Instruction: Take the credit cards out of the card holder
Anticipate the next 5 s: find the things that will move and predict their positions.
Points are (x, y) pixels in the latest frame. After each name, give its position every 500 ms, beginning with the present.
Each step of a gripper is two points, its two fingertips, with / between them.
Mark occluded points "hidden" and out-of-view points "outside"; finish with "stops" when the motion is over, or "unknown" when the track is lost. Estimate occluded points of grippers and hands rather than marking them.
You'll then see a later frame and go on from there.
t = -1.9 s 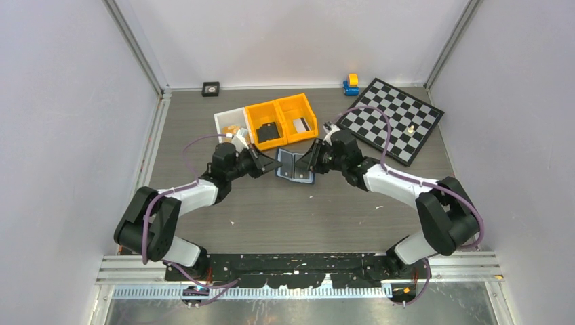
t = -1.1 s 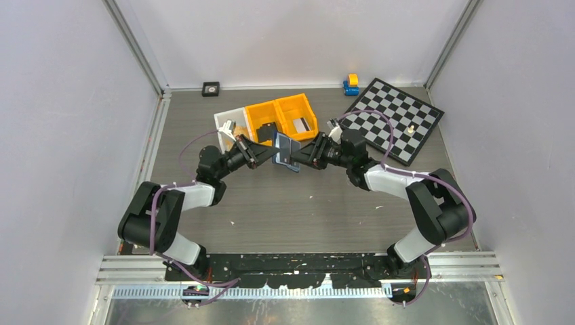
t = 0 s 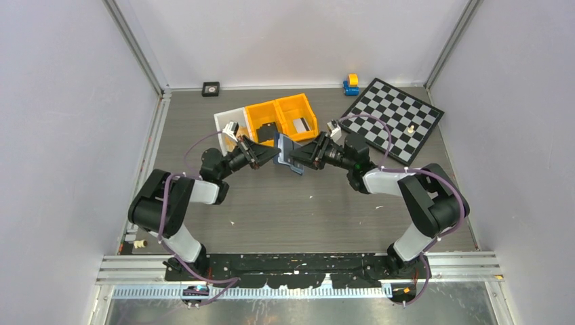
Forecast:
blue card holder: (288, 154) (292, 163) (296, 171) (296, 171) (296, 171) (296, 171) (296, 169) (296, 163) (295, 161) (293, 159) (289, 159)
black credit card: (287, 151) (287, 161) (288, 170) (291, 169) (297, 170) (294, 170) (288, 168) (287, 161) (288, 159) (289, 156) (295, 157)
robot's left gripper: (280, 149)/(280, 149) (281, 168)/(281, 167) (278, 173)/(281, 169) (277, 171)/(285, 163) (279, 171)/(287, 165) (284, 170)/(284, 169) (283, 169)/(283, 168) (284, 160)/(284, 160) (283, 157)/(283, 156) (283, 156)/(283, 154) (279, 157)/(279, 156)
robot's right gripper: (291, 153)/(293, 157) (298, 163)/(303, 167) (297, 169)/(303, 172) (292, 171)/(299, 173) (291, 175)/(296, 176) (292, 176)/(298, 177) (296, 168)/(303, 171) (292, 160)/(298, 165) (292, 157)/(294, 160) (295, 157)/(295, 157) (301, 159)/(301, 159)

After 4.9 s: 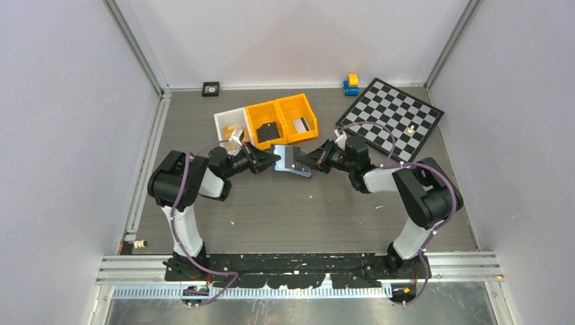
blue card holder: (291, 160) (280, 157) (269, 159) (280, 172) (283, 173) (286, 174) (287, 174) stops
black credit card: (293, 157) (304, 159) (309, 157) (308, 156) (294, 141) (280, 125) (271, 123) (268, 132) stops
dark grey credit card: hidden hidden hidden (284, 173) (288, 174) (291, 175) (293, 176) stops
robot's left gripper: (280, 156)/(280, 156) (272, 154)/(272, 154) (262, 156)/(262, 156) (269, 170)/(269, 169) (275, 172)/(275, 172) (274, 173)/(274, 172) (274, 172)/(275, 172) (274, 172)/(275, 172) (275, 172)/(275, 172) (278, 172)/(278, 171) (280, 172)/(280, 171)
robot's right gripper: (300, 159)/(300, 159) (310, 160)/(310, 160) (315, 158)/(315, 158) (314, 159)/(314, 159) (302, 152)/(302, 152) (279, 126)/(279, 126) (264, 127)/(264, 127) (267, 130)/(274, 131) (288, 150)/(307, 151) (303, 163)/(326, 164) (310, 162)/(334, 166)

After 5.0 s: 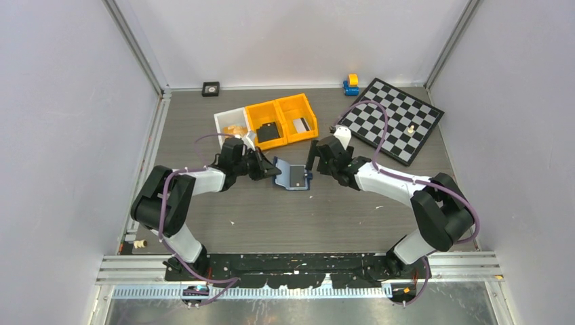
blue card holder: (291, 174) (291, 174) (290, 175) (288, 175) (287, 177) (286, 177) (284, 178) (285, 171) (284, 167) (285, 163) (286, 159)
dark grey credit card: (297, 177) (297, 177) (296, 177) (295, 176) (291, 177) (290, 178) (290, 178) (292, 171) (293, 166) (293, 162) (294, 158)
robot's left gripper: (280, 172)/(280, 171) (279, 172)/(279, 172) (277, 173)/(278, 173) (273, 175)/(277, 173) (276, 176)/(286, 173) (281, 177)/(281, 176) (279, 176)/(279, 175) (281, 167)/(282, 167) (280, 165)/(281, 164) (282, 153)/(282, 153) (282, 156)/(282, 155)
robot's right gripper: (310, 162)/(334, 166) (304, 167)/(324, 170) (303, 174)/(318, 176) (308, 174)/(312, 174) (305, 174)/(308, 175) (305, 174)/(308, 175) (299, 163)/(316, 168) (295, 161)/(311, 165) (297, 161)/(309, 165) (297, 158)/(310, 164) (300, 157)/(311, 162)

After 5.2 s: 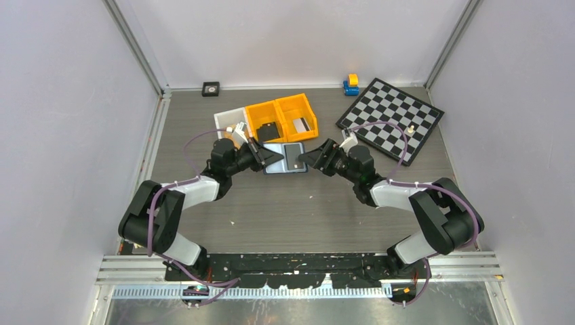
robot's left gripper: (282, 156)/(282, 156) (283, 156)/(284, 156) (284, 156)/(284, 156) (285, 153)/(285, 153) (285, 153)/(285, 153) (275, 154)/(281, 149) (267, 152)/(274, 150) (290, 158)/(293, 157) (290, 160)/(292, 159) (291, 159)/(293, 157) (292, 152)/(293, 151)
robot's right gripper: (300, 156)/(311, 161) (303, 156)/(309, 160) (301, 157)/(312, 163) (301, 154)/(307, 158) (302, 154)/(304, 155) (304, 157)/(305, 158) (310, 162)/(313, 163) (309, 161)/(311, 162) (305, 157)/(307, 157) (303, 155)/(304, 155) (304, 150)/(305, 150)

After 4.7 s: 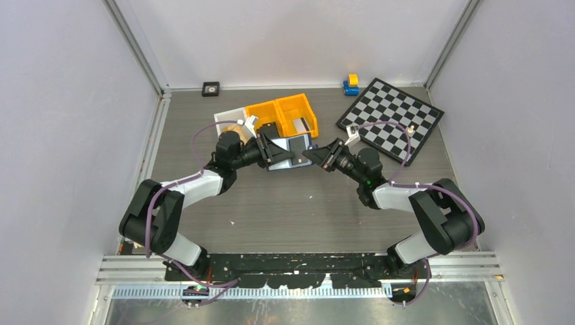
dark grey credit card: (298, 150) (300, 146) (301, 144) (299, 147) (297, 151) (296, 153) (298, 152) (299, 151) (301, 149) (307, 147) (309, 146)
robot's left gripper: (291, 156)/(293, 154) (293, 150)/(294, 148) (293, 148)/(294, 147) (291, 156)/(293, 154) (290, 155)/(290, 155) (287, 159)/(287, 159) (277, 159)/(285, 155) (278, 162)/(287, 157) (285, 158)/(291, 154) (279, 159)/(290, 152) (280, 159)/(291, 152)
robot's right gripper: (303, 152)/(304, 153) (305, 148)/(306, 149) (305, 146)/(306, 147) (302, 153)/(303, 153) (301, 152)/(302, 153) (300, 155)/(302, 156) (303, 157)/(304, 158) (304, 154)/(305, 155) (306, 150)/(307, 151) (316, 147)/(317, 148) (316, 147)/(317, 148)

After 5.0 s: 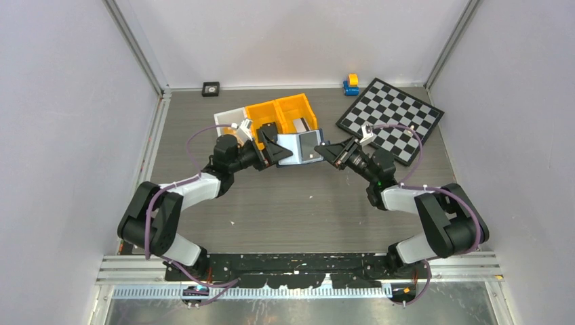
blue card holder: (300, 147) (295, 152) (292, 154) (291, 154) (292, 155) (292, 154) (292, 153) (292, 152) (294, 152) (300, 152) (302, 153)
robot's left gripper: (280, 159)/(291, 152) (288, 155)/(291, 153) (291, 157)/(291, 156) (291, 158)/(292, 157) (291, 158)/(291, 158) (288, 154)/(288, 154) (290, 154)/(291, 154) (290, 154)/(290, 154) (287, 154)/(288, 153) (271, 152)/(275, 148) (288, 154)/(289, 154)
robot's right gripper: (316, 147)/(317, 148) (309, 150)/(310, 151) (305, 151)/(308, 155) (305, 150)/(307, 152) (306, 153)/(307, 154) (305, 150)/(305, 150) (303, 149)/(305, 152) (306, 149)/(307, 150) (308, 150)/(308, 151) (317, 151)/(317, 151) (317, 153)/(318, 153)

